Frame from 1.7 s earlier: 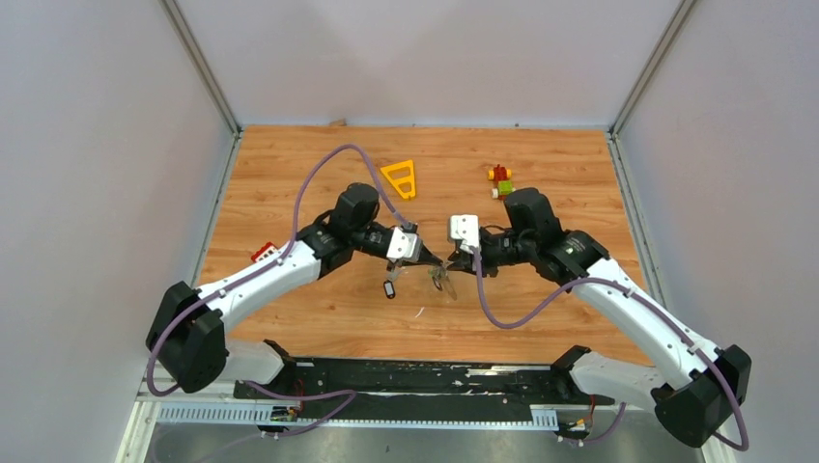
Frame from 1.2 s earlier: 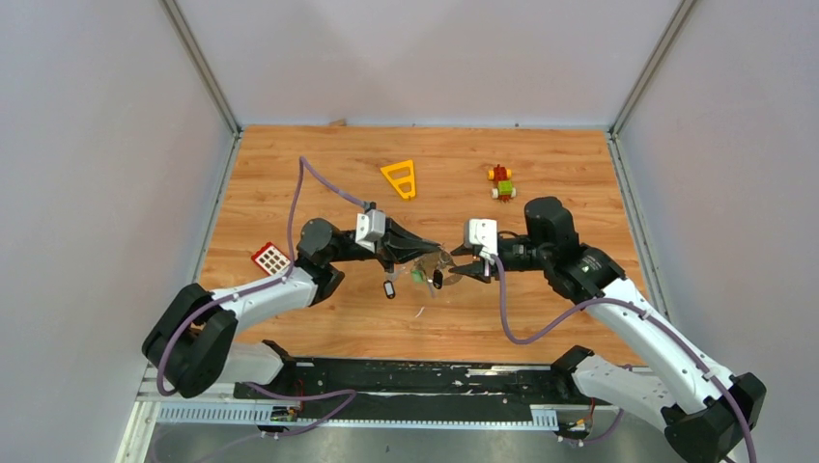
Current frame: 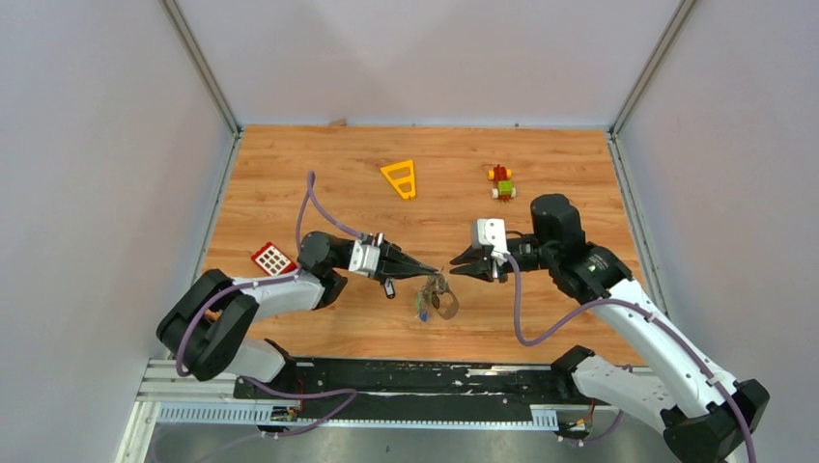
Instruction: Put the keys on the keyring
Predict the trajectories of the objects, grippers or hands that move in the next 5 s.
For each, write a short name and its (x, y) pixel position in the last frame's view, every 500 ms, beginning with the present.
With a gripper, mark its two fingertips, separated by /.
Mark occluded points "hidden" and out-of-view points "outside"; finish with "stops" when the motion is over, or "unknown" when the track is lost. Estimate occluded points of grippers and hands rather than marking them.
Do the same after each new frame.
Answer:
keyring with tagged keys: (438, 297) (438, 293) (439, 292) (441, 290) (440, 286) (438, 280) (441, 278) (443, 276) (443, 272) (444, 268) (441, 265)
left gripper: (439, 270)/(438, 272) (439, 270)/(438, 272) (439, 269)/(438, 272) (441, 265)/(439, 268) (442, 261)/(440, 264) (443, 258)/(441, 262) (443, 254)/(443, 263) (436, 254)/(436, 269) (428, 257)/(425, 274) (425, 257)/(422, 274) (433, 252)/(430, 266)

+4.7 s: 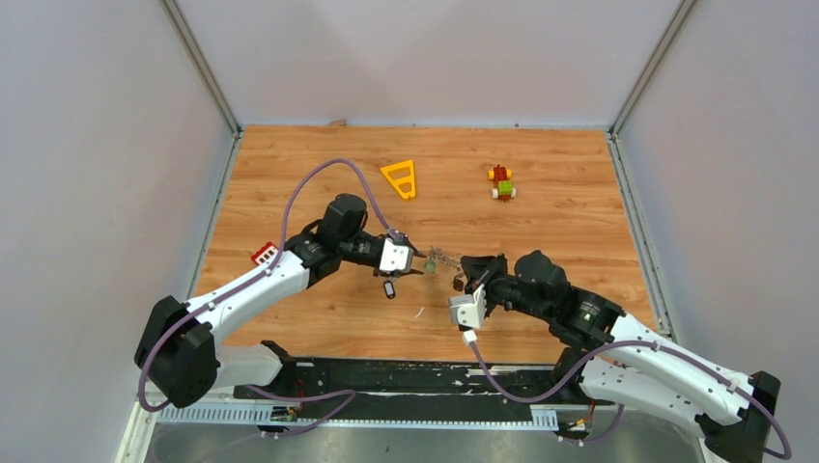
keyring with tagged keys: (445, 266) (436, 265) (436, 272) (446, 277) (444, 289) (446, 289) (447, 285) stops
left gripper: (426, 256)/(424, 272) (439, 249)/(436, 260) (440, 239)/(439, 252) (432, 258)/(428, 271) (431, 268)/(427, 282) (443, 268)/(439, 278) (451, 264)/(448, 273) (450, 253)/(449, 266) (450, 254)/(448, 266) (452, 260)/(450, 266) (449, 261)/(447, 265)
right gripper: (461, 260)/(461, 265) (449, 250)/(449, 255) (443, 256)/(443, 261) (450, 260)/(451, 265) (451, 272)/(453, 276) (450, 271)/(451, 275) (449, 266)/(450, 270) (449, 262)/(451, 266) stops

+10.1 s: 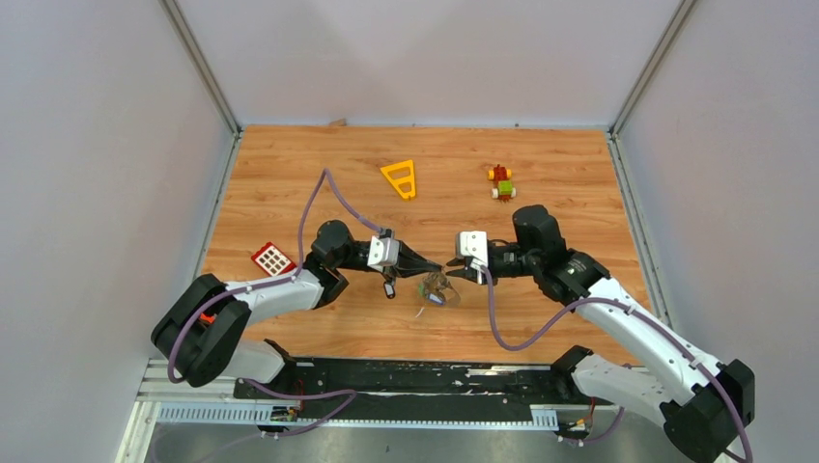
keyring with tagged keys: (439, 289) (436, 288) (438, 283) (441, 277) (444, 272) (441, 274) (434, 285) (442, 284) stops
right gripper: (445, 263)/(445, 274) (443, 267)/(444, 274) (443, 265)/(444, 271) (443, 261)/(444, 267) (441, 258)/(443, 263) (438, 255)/(439, 261) (455, 246)/(453, 254) (451, 256)/(450, 265) (448, 261)/(447, 269) (444, 265)/(446, 271) (443, 267)/(444, 272)

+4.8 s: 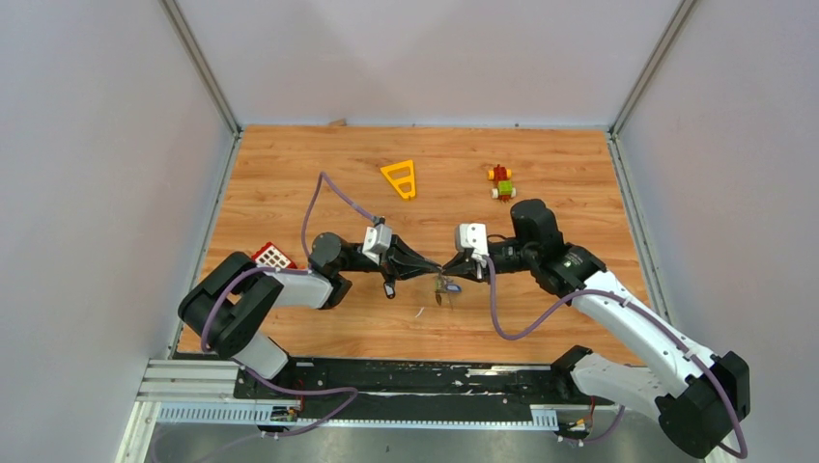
left gripper: (442, 266)/(440, 270) (442, 265)/(441, 270) (442, 264)/(441, 269) (442, 263)/(440, 268) (442, 259)/(440, 268) (434, 248)/(432, 263) (432, 250)/(431, 264) (431, 251)/(430, 265) stops
right gripper: (443, 267)/(444, 272) (443, 267)/(444, 272) (442, 266)/(444, 271) (442, 264)/(443, 268) (441, 262)/(442, 266) (430, 260)/(432, 265) stops

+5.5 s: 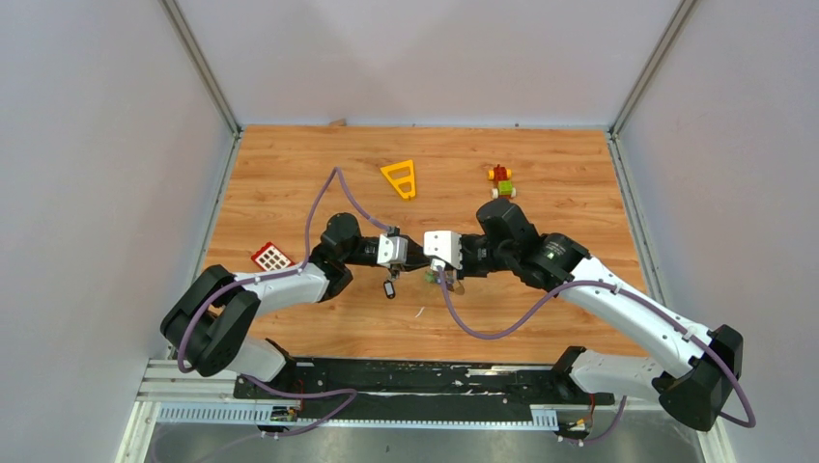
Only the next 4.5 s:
left gripper: (433, 258)/(433, 263) (436, 252)/(436, 256) (440, 245)/(439, 249) (443, 240)/(442, 244) (447, 248)/(445, 252) (448, 257)/(447, 261) (449, 262)/(448, 265) stops
right gripper: (430, 260)/(431, 265) (435, 260)/(436, 265) (441, 261)/(441, 266) (445, 260)/(445, 266) (444, 257)/(444, 266) (457, 252)/(455, 258) (455, 263)/(455, 269) (452, 269)/(452, 274) stops

